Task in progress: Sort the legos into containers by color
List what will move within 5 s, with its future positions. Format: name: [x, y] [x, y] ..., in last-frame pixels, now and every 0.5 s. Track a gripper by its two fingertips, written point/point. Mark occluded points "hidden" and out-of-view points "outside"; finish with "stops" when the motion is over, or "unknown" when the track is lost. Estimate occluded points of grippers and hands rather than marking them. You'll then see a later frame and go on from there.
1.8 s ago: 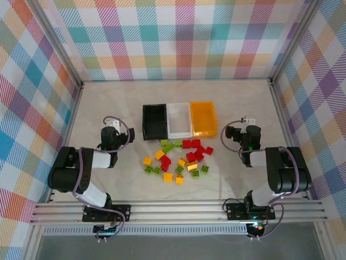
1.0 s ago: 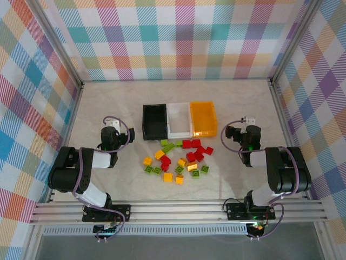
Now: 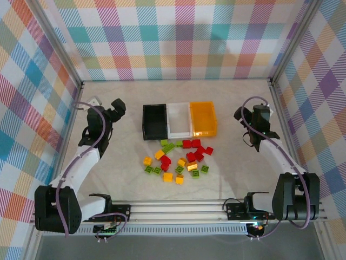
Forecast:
red lego brick: [209, 151] [209, 151] [209, 151] [210, 152] hidden [201, 121] hidden [201, 121] stops
yellow lego brick: [147, 161] [147, 161] [147, 161] [147, 161] [147, 161] [147, 161] hidden hidden hidden hidden [159, 120]
robot's left gripper: [104, 112]/[119, 102] [119, 124]/[131, 113] [123, 136]/[135, 125] [125, 138]/[138, 128] [129, 143]/[144, 135] [130, 150]/[145, 144] [139, 161]/[152, 160] [142, 160]/[148, 160] [146, 125]/[151, 124] [149, 117]/[156, 116] [146, 112]/[163, 108]
robot's right gripper: [240, 112]/[255, 123] [208, 140]/[221, 146] [207, 148]/[216, 152] [210, 149]/[215, 151] [200, 117]/[206, 119] [196, 115]/[210, 118] [201, 124]/[214, 128] [202, 121]/[215, 126] [204, 127]/[218, 131] [205, 135]/[219, 139] [197, 143]/[210, 146]

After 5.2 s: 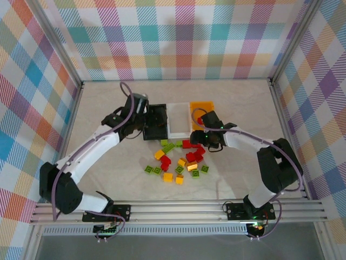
red lego brick: [196, 144] [198, 144] [200, 145] hidden hidden [200, 127] stops
yellow lego brick: [159, 155] [159, 155] [159, 155] [159, 155] [159, 155] [159, 155] hidden hidden [152, 158] [154, 142] [155, 124]
robot's left gripper: [144, 119]/[163, 115] [137, 140]/[155, 135] [135, 141]/[153, 135] [132, 145]/[150, 139] [127, 149]/[145, 142] [130, 152]/[148, 147] [148, 155]/[164, 156] [151, 152]/[163, 153] [151, 153]/[157, 153] [151, 130]/[157, 130] [147, 117]/[159, 116]
robot's right gripper: [193, 141]/[206, 143] [197, 140]/[209, 142] [196, 142]/[209, 144] [199, 142]/[206, 143] [199, 114]/[206, 116] [194, 112]/[208, 115] [198, 120]/[212, 123] [199, 118]/[213, 122] [199, 118]/[214, 122] [202, 121]/[216, 125] [204, 127]/[218, 131]

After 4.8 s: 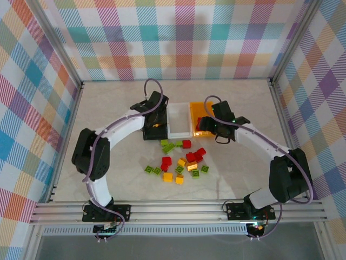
robot's left gripper: [152, 116]/[157, 116] [146, 116]/[161, 114] [140, 164]/[154, 162] [141, 170]/[151, 169] [134, 166]/[146, 164] [133, 167]/[145, 165] [141, 157]/[147, 156] [173, 121]/[179, 121] [175, 117]/[187, 117] [157, 142]/[171, 142] [161, 158]/[174, 161]
robot's right gripper: [203, 125]/[218, 129] [204, 129]/[219, 133] [205, 135]/[219, 140] [205, 136]/[219, 140] [205, 135]/[220, 139] [206, 135]/[220, 140] [206, 135]/[221, 140] [207, 137]/[222, 141] [208, 137]/[223, 141] [206, 140]/[221, 145] [205, 141]/[220, 145]

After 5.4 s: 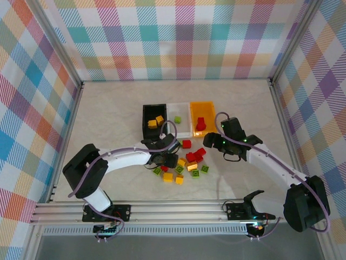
robot's left gripper: [160, 158]/[173, 161] [162, 158]/[170, 161] [182, 123]/[189, 124] [200, 112]/[209, 112] [194, 111]/[209, 111] [150, 138]/[169, 137] [134, 151]/[153, 149] [132, 152]/[151, 149] stops
robot's right gripper: [206, 141]/[221, 146] [207, 141]/[222, 145] [208, 141]/[222, 146] [209, 144]/[223, 148] [205, 146]/[219, 150] [189, 149]/[203, 149] [184, 144]/[195, 144] [191, 144]/[203, 145] [187, 144]/[198, 144] [189, 144]/[197, 144] [198, 122]/[205, 124]

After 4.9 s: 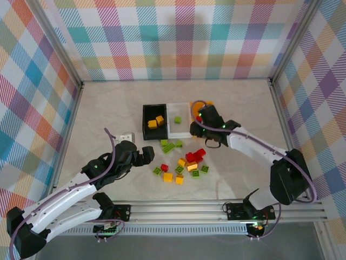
green lego brick: [157, 171] [157, 171] [157, 171] [157, 171] hidden hidden hidden hidden hidden hidden [182, 123]
robot's left gripper: [131, 152]/[150, 149] [130, 152]/[149, 149] [140, 158]/[156, 157] [151, 166]/[165, 168] [147, 171]/[159, 172] [153, 169]/[164, 171] [154, 169]/[158, 170] [168, 135]/[172, 136] [177, 121]/[185, 121] [174, 122]/[193, 124] [132, 151]/[151, 148]
robot's right gripper: [194, 129]/[201, 130] [194, 117]/[206, 120] [195, 122]/[209, 125] [199, 137]/[212, 140] [198, 136]/[212, 139] [199, 136]/[213, 139] [199, 136]/[213, 139] [200, 139]/[214, 142] [202, 142]/[216, 145] [194, 147]/[208, 148] [175, 143]/[187, 144]

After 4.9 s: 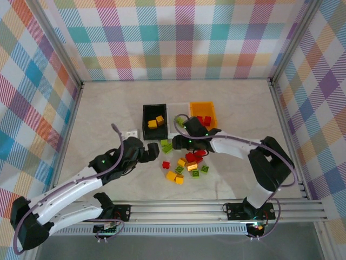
small red lego brick: [166, 165] [166, 165] [166, 165] [166, 165] hidden hidden hidden hidden [210, 123] [210, 125] [210, 127]
robot's left gripper: [136, 148]/[155, 146] [129, 153]/[148, 149] [129, 155]/[148, 151] [131, 159]/[150, 156] [147, 164]/[163, 165] [161, 163]/[173, 164] [164, 160]/[169, 161] [200, 115]/[205, 116] [204, 111]/[215, 112] [187, 113]/[206, 114] [145, 148]/[164, 147]
robot's right gripper: [175, 144]/[188, 144] [176, 144]/[186, 144] [178, 142]/[183, 142] [172, 120]/[179, 120] [174, 120]/[187, 121] [188, 131]/[202, 132] [196, 136]/[210, 138] [204, 149]/[218, 152] [205, 151]/[220, 154] [200, 154]/[215, 156] [185, 151]/[196, 151]

